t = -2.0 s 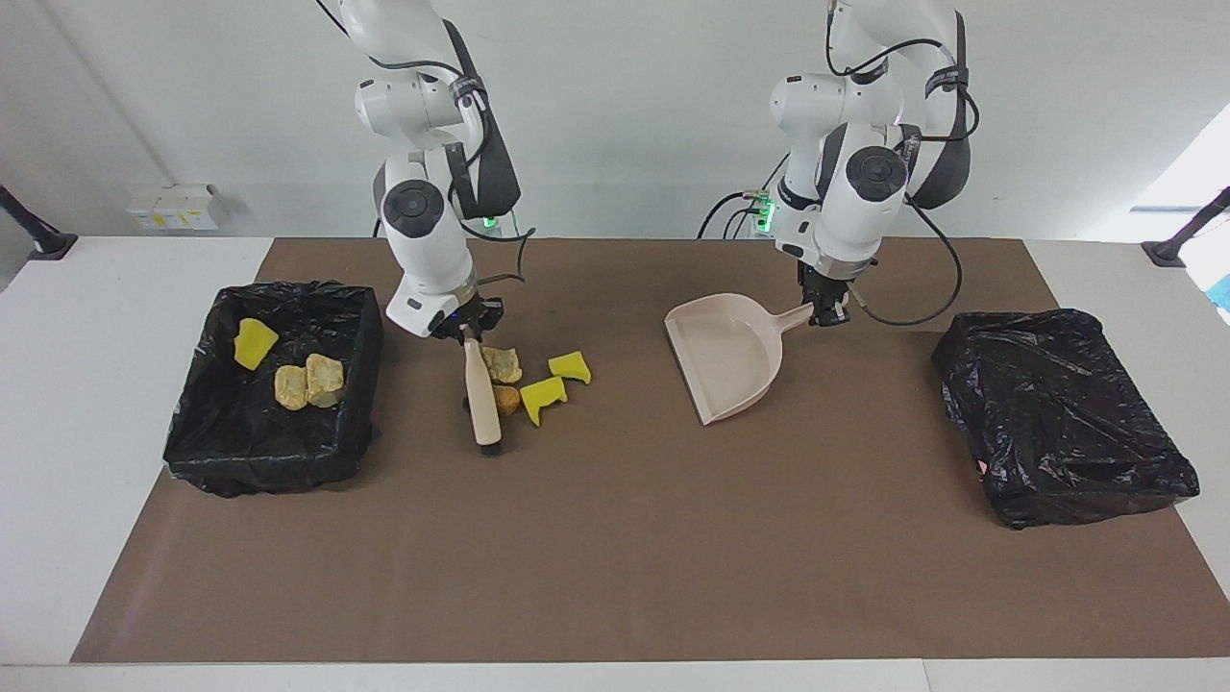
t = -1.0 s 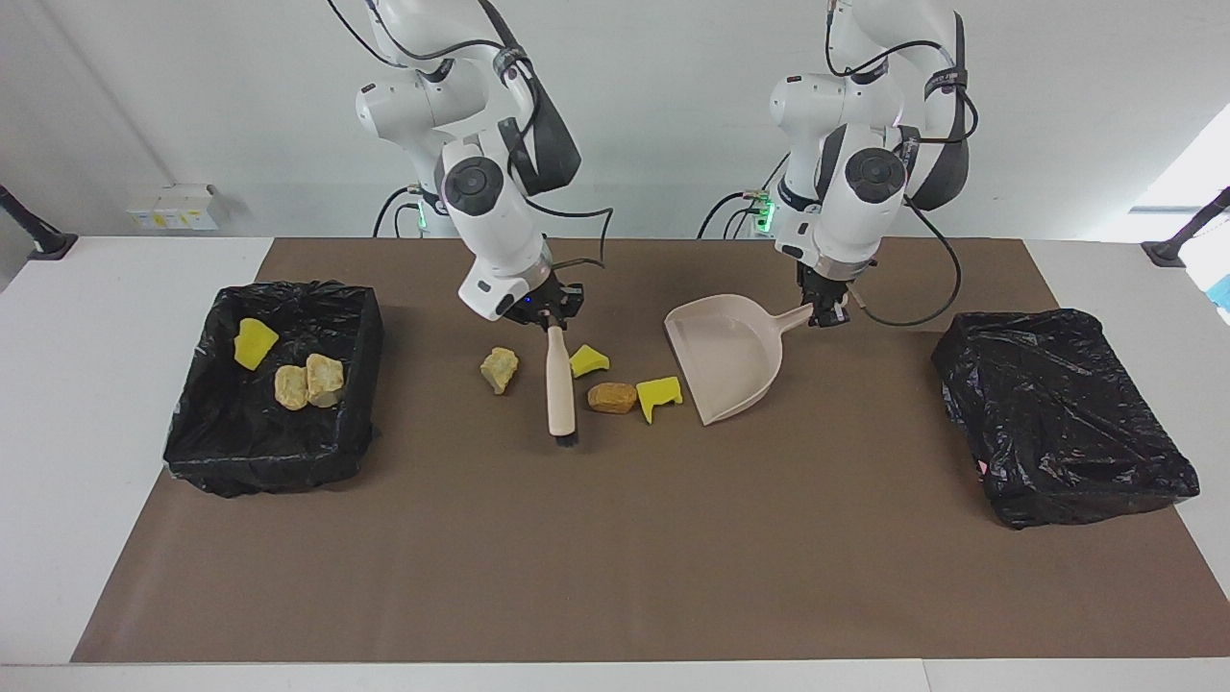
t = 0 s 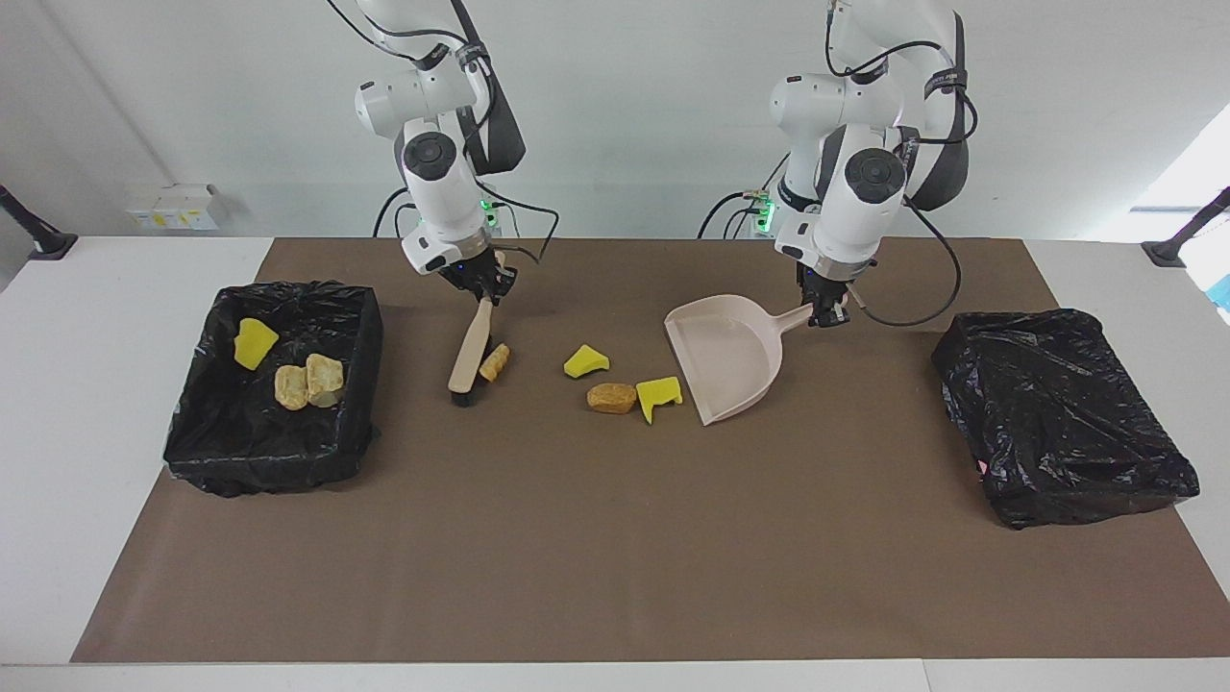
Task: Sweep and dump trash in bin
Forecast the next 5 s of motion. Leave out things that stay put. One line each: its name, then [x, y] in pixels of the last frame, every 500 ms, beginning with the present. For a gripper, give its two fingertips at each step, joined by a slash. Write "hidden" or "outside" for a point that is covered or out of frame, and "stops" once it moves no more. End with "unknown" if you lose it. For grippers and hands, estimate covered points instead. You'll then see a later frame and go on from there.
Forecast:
beige hand brush: [473, 342] [534, 374] [610, 373] [658, 358] [636, 341] [570, 325] [600, 326] [651, 346] [675, 347] [654, 330] [641, 315]
beige dustpan: [728, 352] [728, 352] [727, 359] [726, 361] [726, 361] [726, 361] [726, 361] [726, 361] [725, 364] [728, 372] [749, 375]
small yellow sponge piece: [586, 359] [588, 359] [605, 351] [615, 350] [615, 350] [618, 352] [633, 360] [676, 371] [698, 357] [688, 348] [699, 348]
notched yellow sponge piece: [659, 396] [659, 396] [686, 392] [735, 397] [742, 388] [742, 388] [742, 388] [758, 381] [760, 377] [760, 383] [785, 384]
orange-brown nugget: [611, 398] [611, 398] [662, 381] [712, 384] [719, 384] [719, 384] [719, 384] [735, 382] [744, 369] [748, 367] [771, 369]
pale tan chunk: [494, 361] [552, 380] [633, 380] [682, 377] [680, 377] [680, 377] [680, 377] [707, 373] [730, 356] [736, 352] [755, 353]
robot's right gripper: [484, 301]/[496, 302] [535, 329]/[548, 329] [594, 344]/[607, 341] [646, 319]/[659, 315] [621, 293]/[635, 290] [568, 270]/[581, 272] [601, 270]/[613, 271] [634, 311]/[647, 309] [673, 310]/[685, 306] [641, 280]/[654, 278] [622, 279]/[636, 278]

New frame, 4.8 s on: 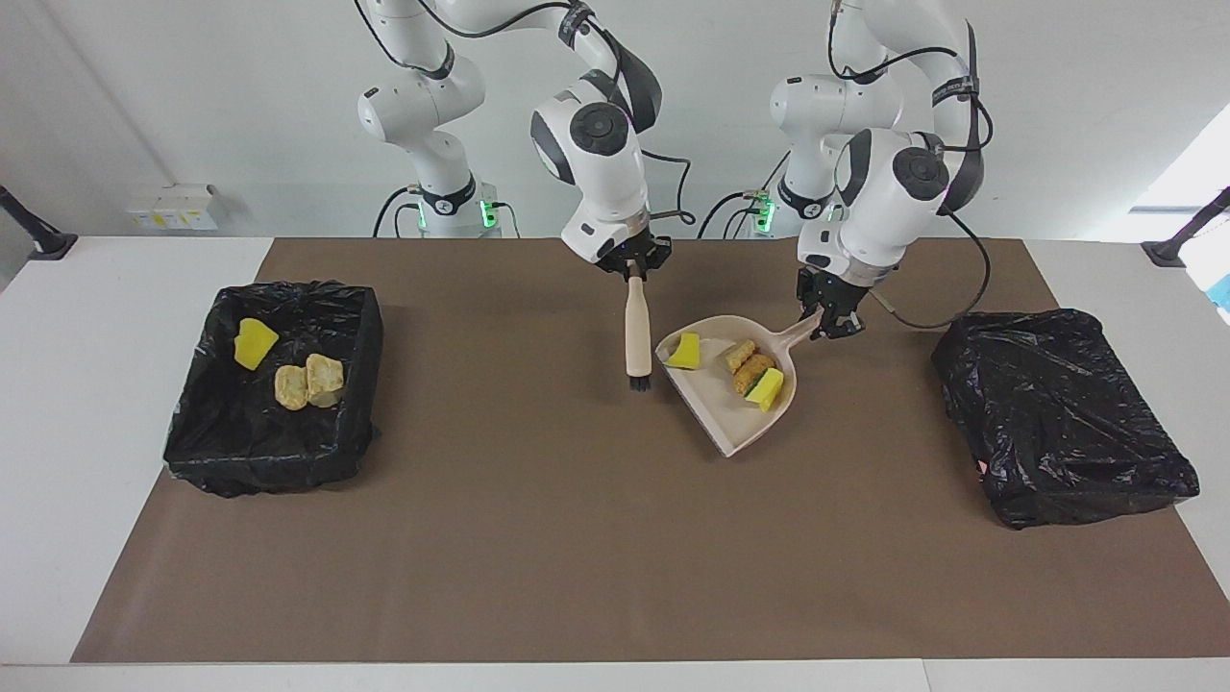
beige hand brush: [636, 325] [646, 303] [657, 287] [669, 288] stops
beige dustpan: [732, 379] [770, 371] [838, 363] [988, 359] [1087, 356] [1130, 350] [1151, 348] [1155, 350] [1145, 355] [1041, 343] [860, 364]
small yellow sponge piece: [684, 352] [716, 344] [778, 337] [918, 338] [1012, 336] [1048, 332] [1045, 346] [1029, 361] [1032, 359] hidden [1034, 358]
notched yellow sponge piece: [765, 388] [808, 379] [883, 368] [1043, 357] [1128, 360] [1151, 362] [1117, 375] [1078, 391] [1090, 406] hidden [1097, 400]
orange-brown nugget: [753, 373] [791, 365] [858, 356] [1007, 349] [1099, 345] [1121, 342] [1074, 367] [1031, 399] [1061, 411] hidden [1061, 411]
pale tan chunk: [740, 358] [773, 348] [834, 338] [972, 331] [1065, 328] [1092, 324] [1044, 329] [987, 333] [990, 331] hidden [990, 331]
robot's left gripper: [804, 324]/[815, 337] [825, 313]/[837, 327] [894, 288]/[909, 302] [1044, 275]/[1064, 287] [1162, 270]/[1184, 282] [1226, 255]/outside outside outside outside [1110, 238]/[1137, 248] [892, 258]/[914, 267]
robot's right gripper: [630, 279]/[644, 278] [623, 268]/[636, 267] [653, 247]/[665, 246] [661, 260]/[674, 259] [648, 255]/[691, 254] [599, 268]/[654, 261] [470, 275]/[532, 263] [353, 277]/[420, 263] [278, 280]/[349, 277] [256, 263]/[324, 265] [270, 260]/[338, 262]

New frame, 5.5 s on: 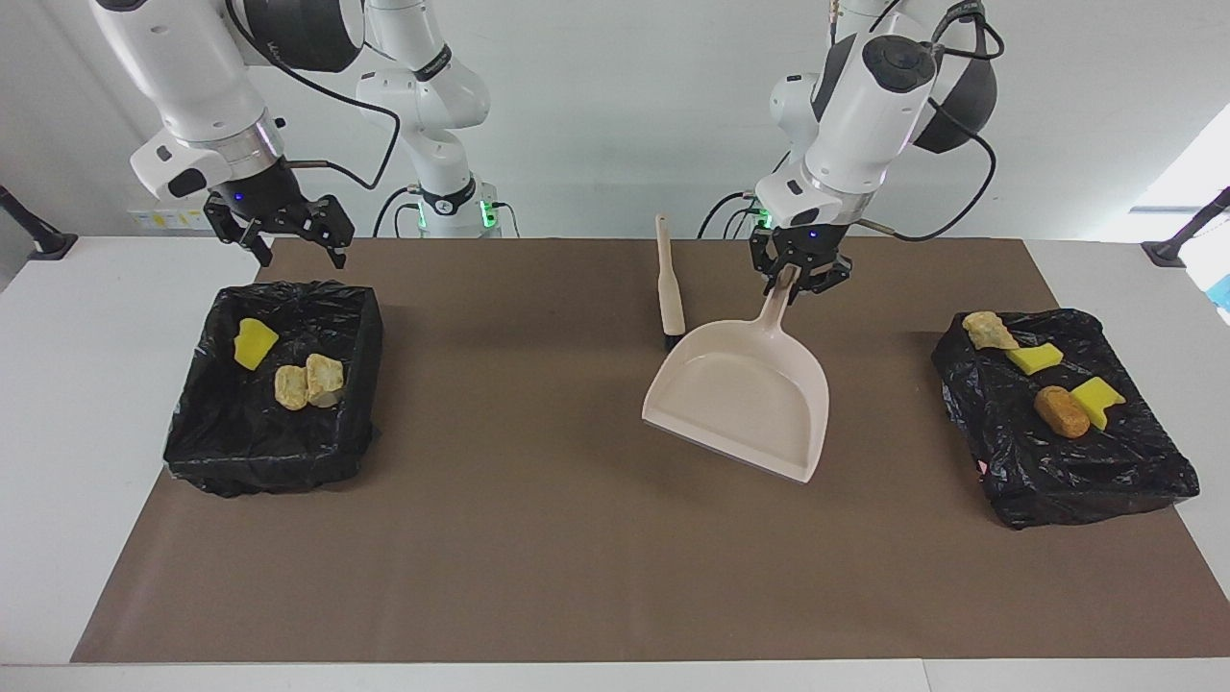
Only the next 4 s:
beige dustpan: [742, 390] [677, 427] [657, 444] stops
robot's left gripper: [771, 291]/[790, 299] [670, 343]/[688, 348] [658, 357]/[675, 360] [656, 355]/[689, 361] [744, 319]/[801, 324] [860, 260]/[922, 266] [895, 243]/[958, 249] [906, 235]/[971, 241] [915, 234]/[980, 238]

